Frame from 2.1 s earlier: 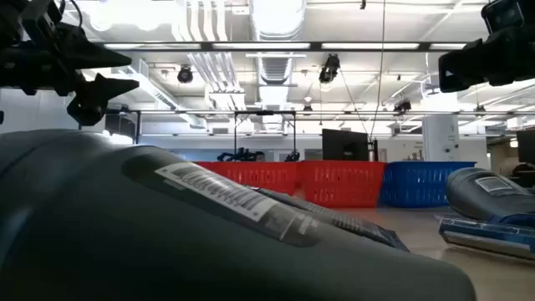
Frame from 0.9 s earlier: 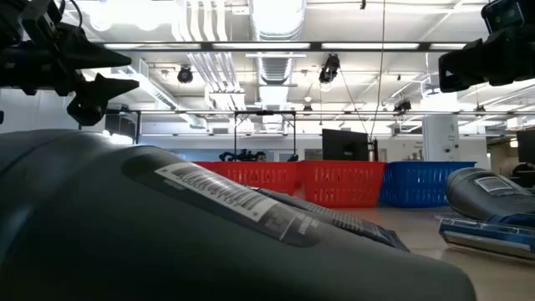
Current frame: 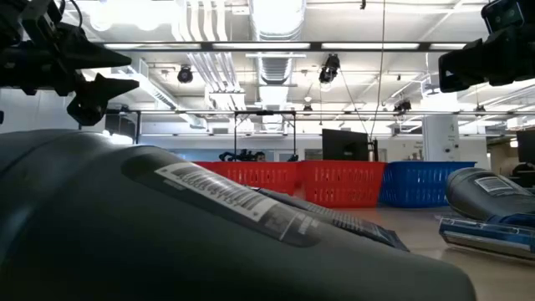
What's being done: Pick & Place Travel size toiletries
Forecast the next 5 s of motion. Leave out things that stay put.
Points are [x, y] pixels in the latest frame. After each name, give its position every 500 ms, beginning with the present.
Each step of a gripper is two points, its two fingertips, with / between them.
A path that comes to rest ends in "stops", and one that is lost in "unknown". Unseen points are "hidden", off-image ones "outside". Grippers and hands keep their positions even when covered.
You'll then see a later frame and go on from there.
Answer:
gray bottle with red and blue label: [502, 199] [502, 199] [502, 199] [502, 199] [502, 199] [502, 199] [502, 199] [502, 199] [493, 179] [471, 129] [373, 58]
robot's left gripper: [135, 94]/[129, 74] [135, 94]/[129, 74] [135, 94]/[129, 74] [135, 94]/[129, 74] [135, 94]/[129, 74] [135, 94]/[129, 74] [135, 94]/[129, 74] [135, 94]/[129, 74] [135, 94]/[129, 74] [135, 93]/[129, 73] [138, 86]/[137, 60]
robot's right gripper: [440, 64]/[440, 64] [437, 66]/[437, 66] [433, 19]/[433, 19] [411, 99]/[414, 105] [425, 98]/[445, 114] [446, 117]/[488, 130] [446, 165]/[514, 178] [456, 189]/outside [500, 222]/outside [473, 147]/[493, 161] [348, 44]/[362, 73]

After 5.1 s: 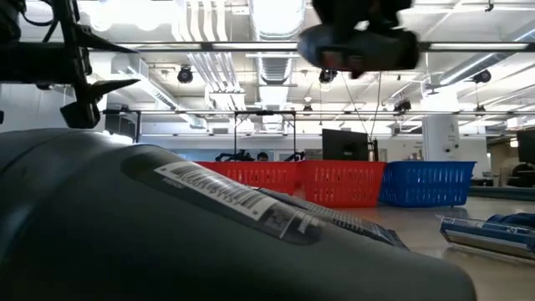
gray bottle with red and blue label: [359, 48] [319, 57] [314, 61] [308, 65] [305, 68] [304, 69] [302, 68] [296, 64] [293, 65] [281, 78] [262, 97]
robot's left gripper: [139, 88]/[139, 63] [143, 46]/[139, 19] [202, 49]/[200, 29] [243, 32]/[238, 12] [267, 55]/[261, 35] [280, 57]/[275, 35] [281, 61]/[272, 28] [287, 71]/[278, 40] [289, 67]/[282, 40] [284, 73]/[278, 51] [265, 100]/[259, 82]
robot's right gripper: [334, 46]/[348, 73] [307, 48]/[315, 75] [300, 57]/[305, 82] [299, 61]/[303, 85] [298, 65]/[301, 87] [297, 65]/[300, 87] [297, 65]/[300, 87] [292, 65]/[296, 87] [287, 61]/[290, 84] [286, 62]/[290, 85] [284, 64]/[292, 94]

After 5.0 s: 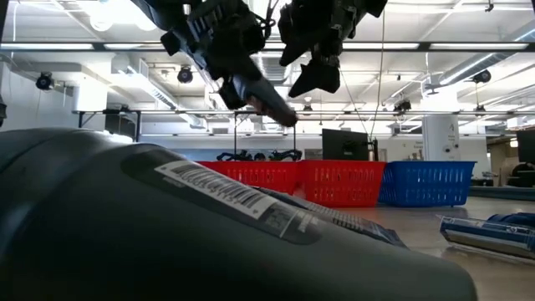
gray bottle with red and blue label: [262, 97] [223, 113] [174, 127] [187, 150] hidden hidden hidden hidden hidden hidden hidden
robot's left gripper: [265, 100]/[259, 82] [230, 102]/[224, 89] [180, 132]/[171, 117] [194, 164]/[187, 150] [198, 141]/[190, 126] [120, 106]/[76, 85] [61, 127]/outside [43, 193]/outside [22, 225]/outside [140, 120]/[148, 103] [194, 99]/[199, 87]
robot's right gripper: [284, 64]/[292, 94] [304, 58]/[315, 80] [330, 79]/[343, 98] [327, 79]/[344, 100] [328, 79]/[343, 99] [328, 80]/[342, 99] [330, 84]/[345, 103] [337, 91]/[348, 108] stops

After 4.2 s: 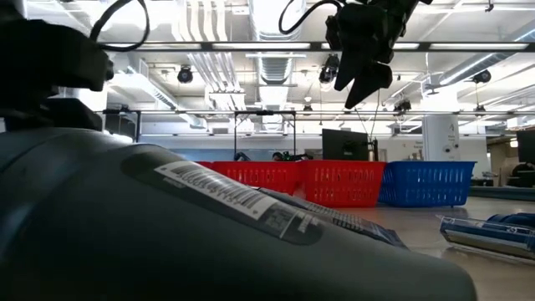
dark gray toiletry bottle: hidden hidden hidden [181, 137] [177, 141] [174, 145] [172, 149] [171, 152] hidden hidden hidden
robot's left gripper: [28, 207]/outside [169, 105]/[187, 90] [187, 134]/[206, 119] [183, 148]/[204, 139] [172, 160]/[196, 151] [169, 160]/[195, 150] [163, 155]/[187, 147] [161, 164]/[187, 157] [200, 127]/[212, 115] [170, 108]/[140, 87] [131, 110]/[90, 89]
robot's right gripper: [338, 90]/[348, 108] [336, 93]/[346, 107] [335, 92]/[346, 107] [337, 93]/[347, 108] [338, 95]/[349, 109] [338, 95]/[349, 109] [338, 95]/[350, 109] [338, 95]/[349, 108] [338, 94]/[349, 109] [344, 89]/[352, 107] [349, 57]/[360, 93]

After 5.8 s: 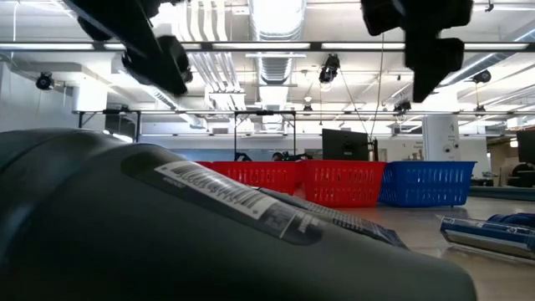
gray squeeze tube: [305, 222] [305, 222] [305, 222] [306, 221] [307, 220] [251, 134] [190, 102] [153, 143] hidden hidden hidden
robot's left gripper: [184, 92]/[158, 51] [216, 110]/[187, 54] [212, 187]/[192, 182] [193, 213]/[150, 234] [199, 235]/[127, 264] [174, 199]/[152, 206] [176, 115]/[207, 104] [151, 159]/[178, 154] [145, 170]/[180, 161] [222, 77]/[236, 44] [240, 112]/[172, 40]
robot's right gripper: [411, 68]/[419, 101] [472, 58]/[446, 88] [496, 74]/[469, 100] [490, 79]/[462, 105] [488, 81]/[462, 106] [488, 82]/[463, 105] [473, 83]/[449, 103] [439, 77]/[429, 96] [421, 71]/[417, 91] [423, 70]/[419, 92] [441, 73]/[431, 96]

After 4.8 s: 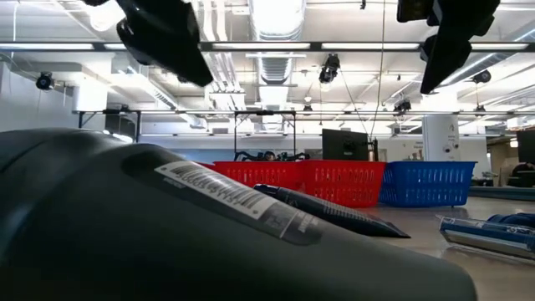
gray bottle with barcode: [196, 226] [196, 226] [194, 226] [182, 185] [178, 110] [181, 143] [192, 155] stops
robot's left gripper: [211, 81]/[191, 26] [224, 158]/[63, 87] [178, 283]/outside [200, 146]/[223, 127] [170, 138]/[198, 131] [170, 155]/[200, 151] [184, 145]/[215, 138] [200, 105]/[229, 92] [195, 83]/[222, 63] [157, 87]/[175, 81] [143, 106]/[150, 108]
robot's right gripper: [433, 71]/[424, 93] [445, 75]/[434, 97] [446, 76]/[433, 97] [445, 76]/[432, 96] [439, 76]/[428, 96] [438, 77]/[430, 96] [436, 78]/[428, 96] [463, 74]/[443, 98] outside/[490, 105] outside outside

